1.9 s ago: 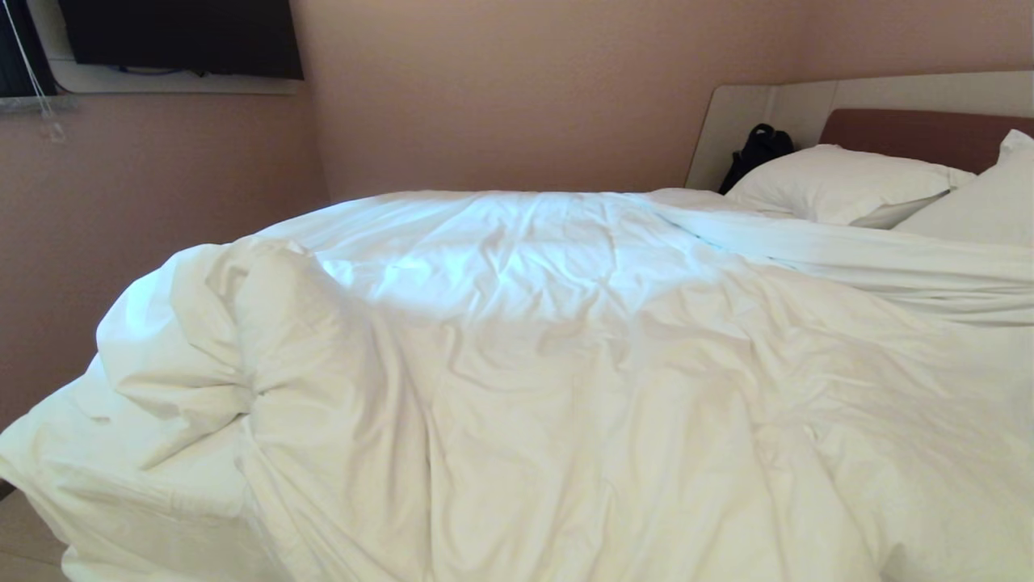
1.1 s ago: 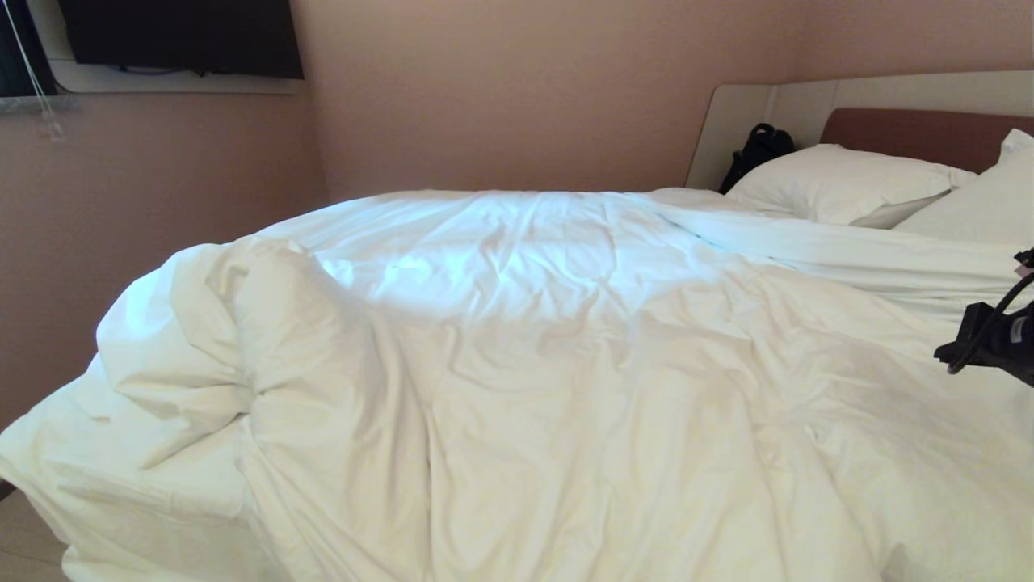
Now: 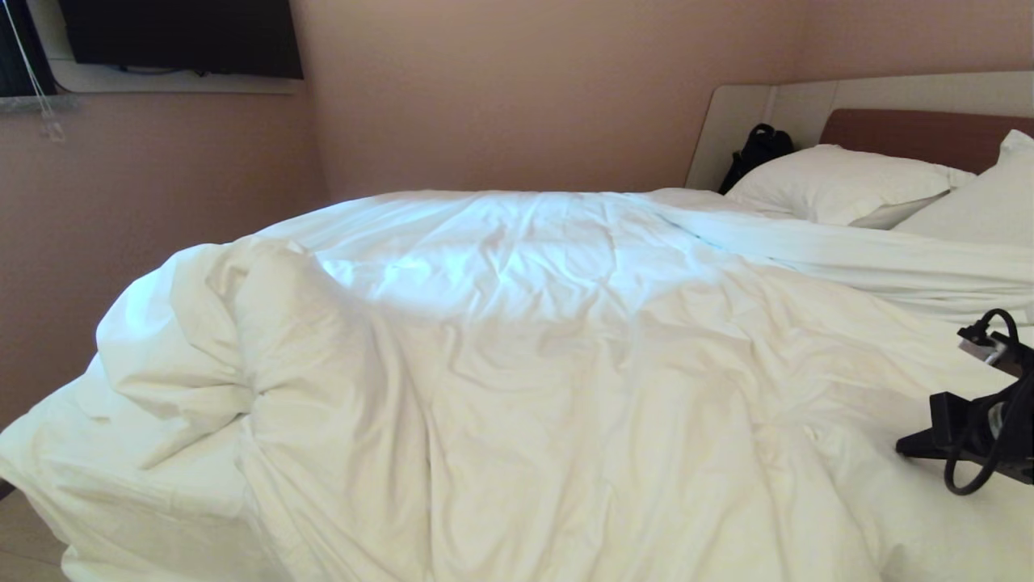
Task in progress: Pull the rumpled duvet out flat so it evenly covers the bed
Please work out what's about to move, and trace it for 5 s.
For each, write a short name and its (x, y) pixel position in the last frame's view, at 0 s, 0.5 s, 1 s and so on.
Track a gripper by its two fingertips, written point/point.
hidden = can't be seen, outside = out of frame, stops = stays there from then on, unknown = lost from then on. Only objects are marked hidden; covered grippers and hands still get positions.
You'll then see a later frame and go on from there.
robot's right gripper: (890, 438)/(890, 438) (853, 450)/(853, 450) (818, 470)/(853, 476) (771, 499)/(826, 502) (730, 514)/(792, 516) (707, 520)/(772, 522) (710, 522)/(746, 521) (736, 572)/(739, 572) outside outside outside

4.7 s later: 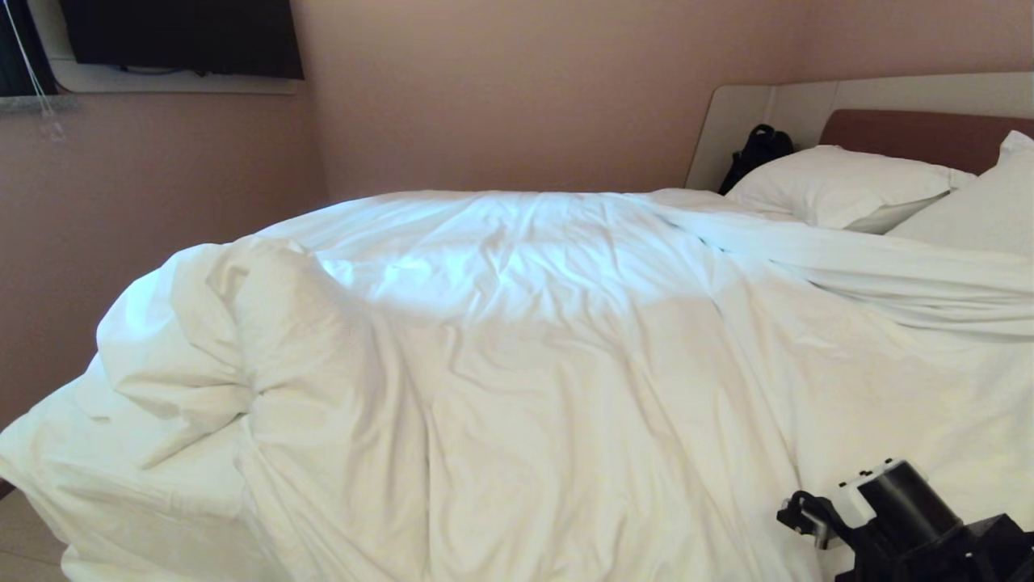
robot's right gripper: outside (768, 577)/(824, 560) (969, 458)/outside outside outside outside outside outside outside outside outside

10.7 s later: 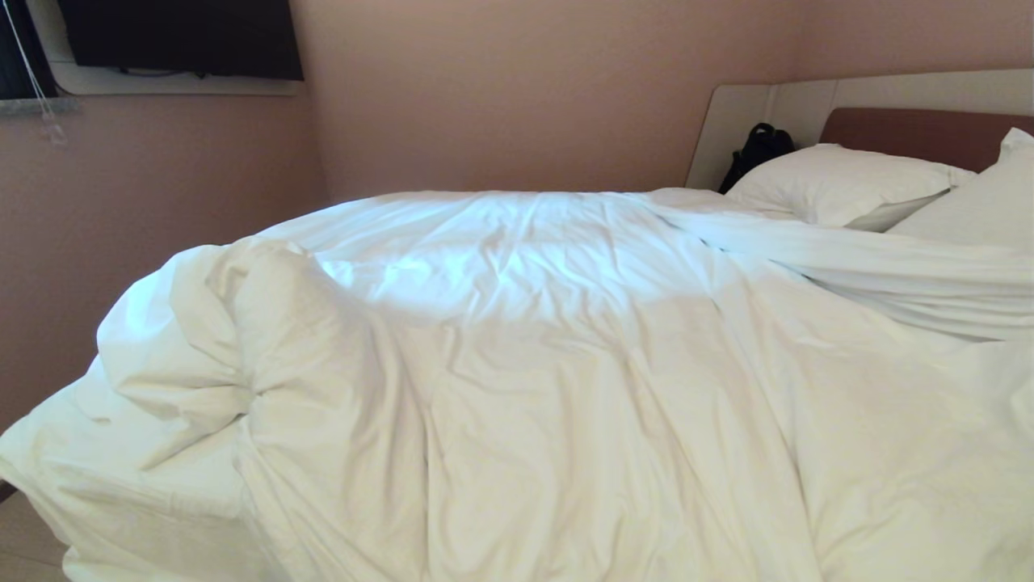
white duvet: (601, 396) (600, 395) (593, 396) (584, 398) (580, 398) (578, 398) (578, 398) (578, 398) (578, 398) (584, 395) (591, 391)
robot's right gripper: outside outside (1017, 374)/(1017, 374) (963, 446)/(963, 446) (935, 469)/(935, 469) (902, 461)/(909, 460) (940, 395)/(961, 400) (994, 427)/(1032, 446) (1027, 498)/(1028, 499) (1024, 557)/(1024, 557) (1018, 569)/(1018, 569)

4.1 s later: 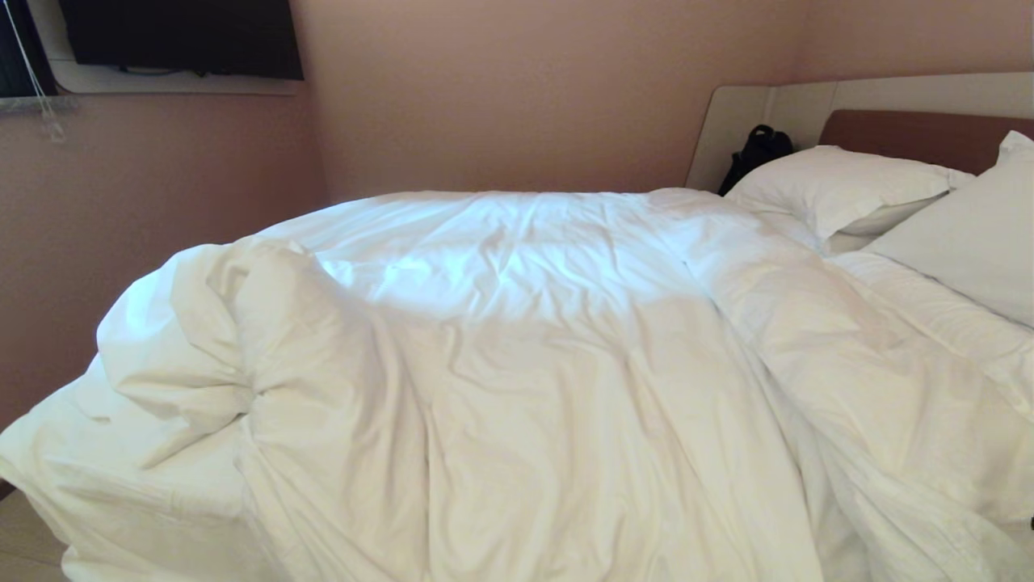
white duvet: (578, 398) (586, 394) (593, 390) (598, 385) (598, 378) (584, 373) (553, 373) stops
robot's right gripper: (1027, 513)/(1027, 513) (1022, 563)/(1023, 564) (1016, 572)/(1016, 572) (1012, 580)/(1012, 580) (1003, 567)/(1003, 567) (996, 536)/(997, 536) (976, 488)/(977, 488) (957, 366)/(957, 366) (938, 388)/(941, 390) (934, 425)/(966, 443) (903, 413)/(933, 425)

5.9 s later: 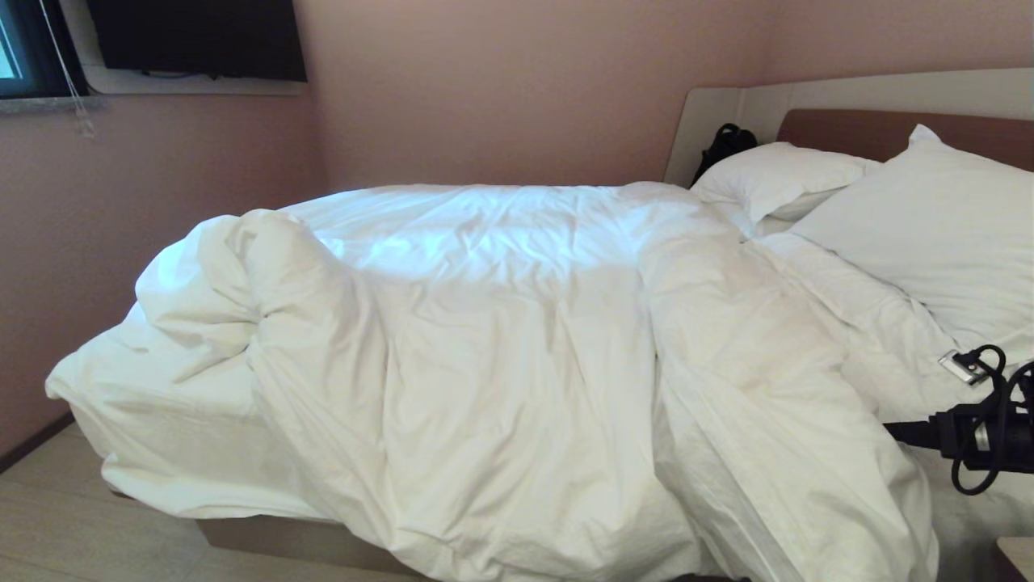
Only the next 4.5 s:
white duvet: (548, 373) (545, 373) (545, 373) (545, 373) (549, 374) (562, 377) (571, 379) stops
robot's right gripper: (843, 422)/(862, 426) (826, 431)/(841, 433) (826, 435)/(839, 438) (833, 441)/(834, 441) (858, 445)/(858, 445) (911, 458)/(911, 458) (976, 483)/(976, 483) (1007, 521)/(1007, 522) outside outside

